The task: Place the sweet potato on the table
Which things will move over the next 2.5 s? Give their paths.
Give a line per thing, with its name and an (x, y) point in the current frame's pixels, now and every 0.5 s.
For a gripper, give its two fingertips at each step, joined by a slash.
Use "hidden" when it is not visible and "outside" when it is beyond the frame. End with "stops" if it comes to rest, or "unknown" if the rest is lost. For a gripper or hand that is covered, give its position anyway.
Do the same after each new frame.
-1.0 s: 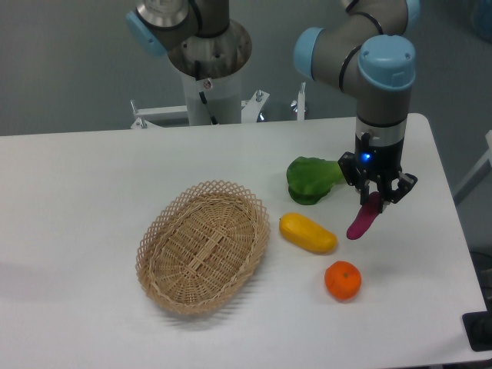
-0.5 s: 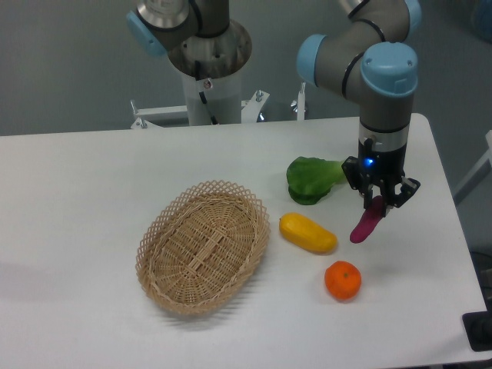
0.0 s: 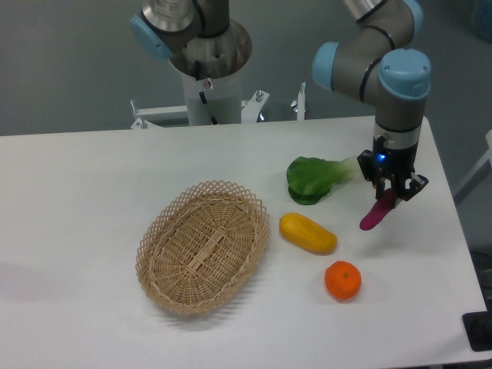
black two-finger gripper: (379, 197)/(395, 205) (379, 194)/(400, 207) (379, 192)/(405, 208) (379, 190)/(411, 209) (397, 166)/(435, 187) (415, 143)/(459, 165)

